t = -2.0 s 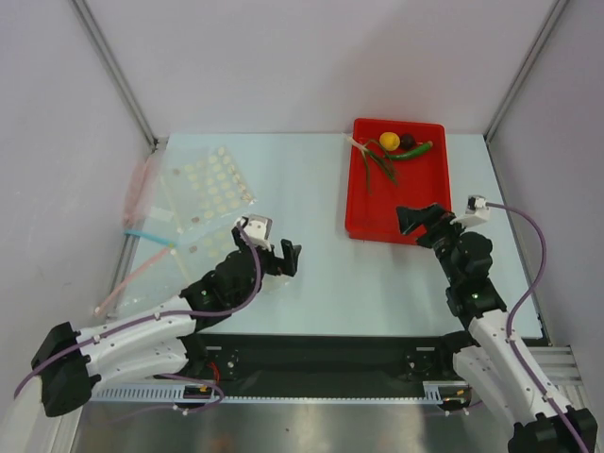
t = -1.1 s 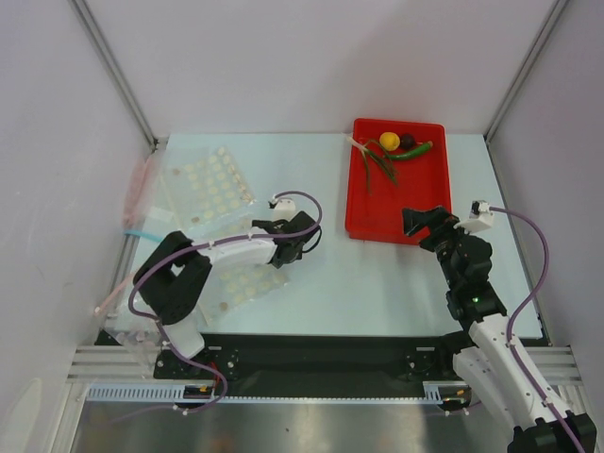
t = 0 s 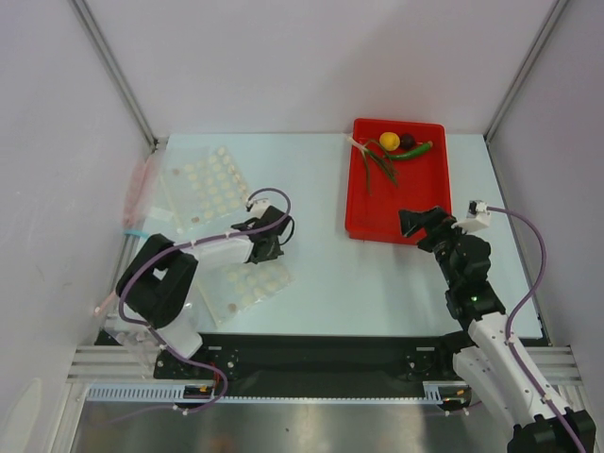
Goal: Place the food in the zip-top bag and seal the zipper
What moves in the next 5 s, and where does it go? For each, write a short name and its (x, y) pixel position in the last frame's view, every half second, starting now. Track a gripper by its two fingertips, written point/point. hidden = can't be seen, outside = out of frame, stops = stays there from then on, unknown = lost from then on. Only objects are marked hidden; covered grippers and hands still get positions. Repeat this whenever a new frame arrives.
clear zip-top bag with white dots: (240, 276) (257, 261) (263, 256) (270, 252) (282, 244) (300, 232) (317, 232) (325, 239) stops
robot's left gripper: (270, 253)/(270, 253) (280, 238)/(280, 238) (281, 234)/(281, 234) (280, 233)/(280, 233) (281, 233)/(281, 233) (282, 237)/(305, 247) (289, 242)/(315, 263) (278, 239)/(305, 261) (290, 248)/(309, 272) (300, 250)/(314, 274) (316, 263)/(316, 263)
robot's right gripper: (401, 210)/(424, 221) (359, 229)/(377, 227) (299, 287)/(309, 261) (290, 289)/(303, 263) (293, 275)/(293, 275) (325, 236)/(325, 236) (339, 233)/(339, 233) (349, 237)/(349, 237) stops

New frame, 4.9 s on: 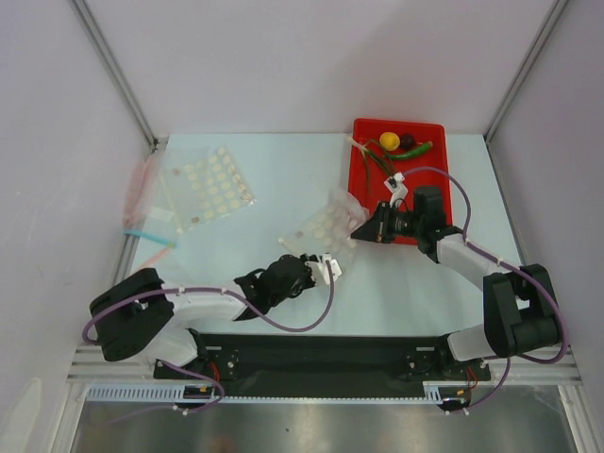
clear zip-top bag with white dots: (327, 236) (337, 237) (337, 242) (337, 237) (336, 238) (335, 237) (328, 225) (305, 214) (277, 220) (289, 221) (298, 222)
robot's left gripper: (310, 261)/(312, 265) (321, 265)/(321, 265) (319, 255)/(319, 255) (309, 248)/(323, 266) (313, 256)/(322, 277) (325, 259)/(326, 263) (322, 248)/(322, 248) (287, 229)/(287, 229) (281, 233)/(281, 233) (293, 241)/(293, 241) (302, 242)/(302, 242)
robot's right gripper: (352, 235)/(352, 235) (348, 232)/(354, 232) (339, 238)/(353, 238) (353, 236)/(353, 236) (359, 235)/(359, 235) (359, 235)/(359, 235) (353, 229)/(365, 232) (348, 231)/(369, 221) (333, 239)/(353, 227) (307, 260)/(321, 246) (308, 249)/(323, 240)

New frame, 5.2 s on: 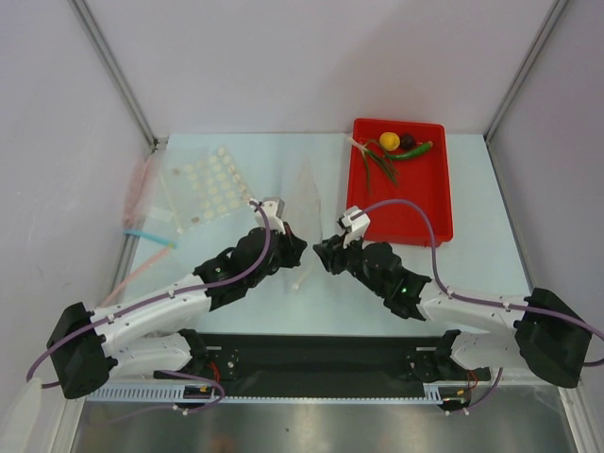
clear zip-top bag with white dots: (301, 222) (307, 223) (310, 228) (307, 232) (304, 230) (302, 228) (304, 230) (307, 233) (308, 233) (304, 226) (299, 226)
robot's left gripper: (305, 242)/(305, 242) (301, 240)/(324, 252) (304, 241)/(324, 254) (307, 244)/(313, 247) (297, 240)/(297, 240) (291, 239)/(291, 239) (292, 240)/(292, 240) (284, 236)/(292, 239) (295, 240)/(295, 240) (272, 230)/(272, 230) (274, 232)/(274, 232)
robot's right gripper: (314, 245)/(320, 242) (321, 235)/(321, 235) (315, 244)/(315, 244) (314, 246)/(314, 246) (323, 238)/(323, 238) (329, 236)/(349, 233) (326, 238)/(326, 238) (321, 241)/(321, 241) (319, 242)/(319, 242) (339, 231)/(349, 231) (335, 233)/(355, 232)

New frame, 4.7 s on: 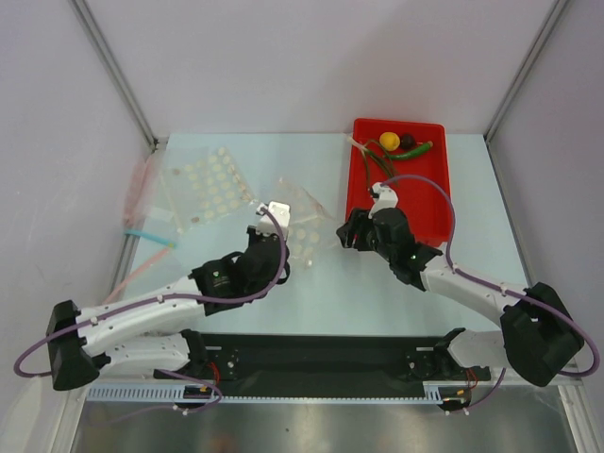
clear zip-top bag with white dots: (302, 224) (296, 228) (314, 220) (308, 208) (282, 201) (282, 207) (282, 208) (284, 211) (288, 216) (298, 218) (309, 224)
green onion: (373, 160) (373, 160) (373, 160) (373, 160) (373, 160) (372, 161) (371, 168) (367, 176) (363, 210) (346, 239) (345, 243)
robot's left gripper: (274, 233)/(274, 233) (281, 228)/(281, 228) (303, 213)/(303, 213) (284, 208)/(284, 208) (268, 195)/(268, 195) (269, 198)/(269, 198) (271, 199)/(271, 199) (274, 204)/(274, 204) (279, 210)/(279, 210) (289, 209)/(289, 209) (306, 217)/(306, 217)
robot's right gripper: (339, 230)/(356, 230) (330, 234)/(354, 230) (352, 212)/(377, 212) (364, 169)/(389, 171) (352, 157)/(376, 150) (344, 149)/(364, 139) (356, 142)/(356, 142) (362, 140)/(362, 140) (360, 173)/(360, 173) (338, 209)/(338, 209) (337, 207)/(337, 207)

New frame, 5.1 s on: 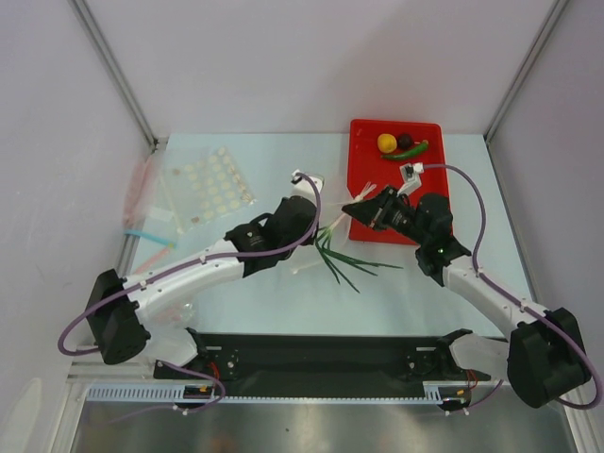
clear zip-top bag with white dots: (312, 226) (318, 233) (321, 245) (314, 256) (306, 251) (304, 250) (306, 250) (309, 250) (315, 253) (326, 259) (337, 263)
green onion: (345, 243) (351, 233) (349, 241) (341, 246) (333, 244) (330, 243) (332, 245) (335, 247) (336, 250) (335, 254) (331, 261)
robot's left gripper: (308, 220)/(308, 220) (318, 228)/(318, 228) (336, 240)/(336, 240) (343, 241)/(343, 241) (332, 223)/(332, 223) (334, 223)/(334, 223) (334, 230)/(334, 230) (336, 230)/(336, 230) (349, 240)/(349, 240) (355, 253)/(355, 253) (358, 250)/(358, 250)
robot's right gripper: (344, 208)/(344, 208) (367, 198)/(367, 198) (358, 208)/(358, 208) (349, 212)/(349, 212) (341, 214)/(341, 214) (333, 216)/(335, 216) (345, 212)/(347, 212) (344, 214)/(344, 214) (344, 214)/(344, 214) (348, 213)/(348, 213) (339, 220)/(341, 221)

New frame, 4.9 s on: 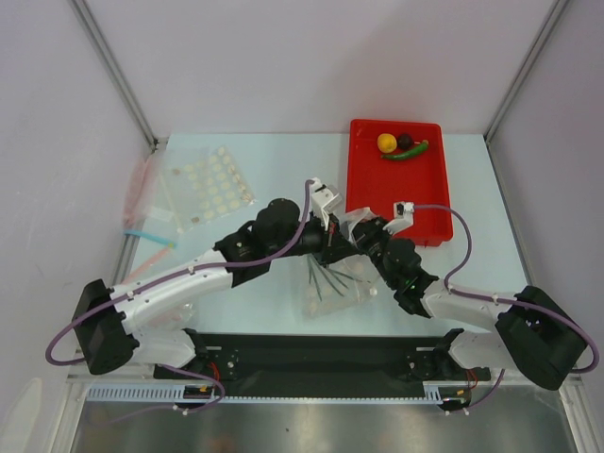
clear zip-top bag with white dots: (338, 264) (328, 258) (311, 244) (289, 224) (288, 229) (290, 235) (291, 236) (292, 234) (294, 235) (294, 234) (299, 236)
green onion: (332, 261) (323, 260) (305, 249) (279, 237) (277, 244) stops
green chili pepper: (408, 153) (408, 153) (408, 153) (408, 153) (408, 153) (408, 153) (403, 152) (398, 155) (377, 160) (338, 195) (358, 212)
yellow lemon: (387, 143) (387, 143) (387, 143) (387, 143) (387, 143) (387, 143) (383, 141) (376, 138) stops
robot's left gripper: (358, 250)/(358, 250) (336, 239)/(336, 239) (312, 223)/(312, 223) (280, 208)/(280, 208) (280, 213)/(280, 213) (283, 215)/(283, 215) (283, 214)/(283, 214) (282, 212)/(282, 212) (286, 212)/(286, 212) (293, 216)/(293, 216) (293, 218)/(293, 218)
robot's right gripper: (339, 220)/(340, 221) (332, 211)/(340, 213) (328, 211)/(338, 210) (369, 179)/(384, 183) (394, 151)/(407, 162) (398, 154)/(409, 170) (400, 144)/(406, 158) (398, 153)/(399, 155) (384, 152)/(386, 154) (322, 203)/(327, 202) (362, 211)/(368, 211)

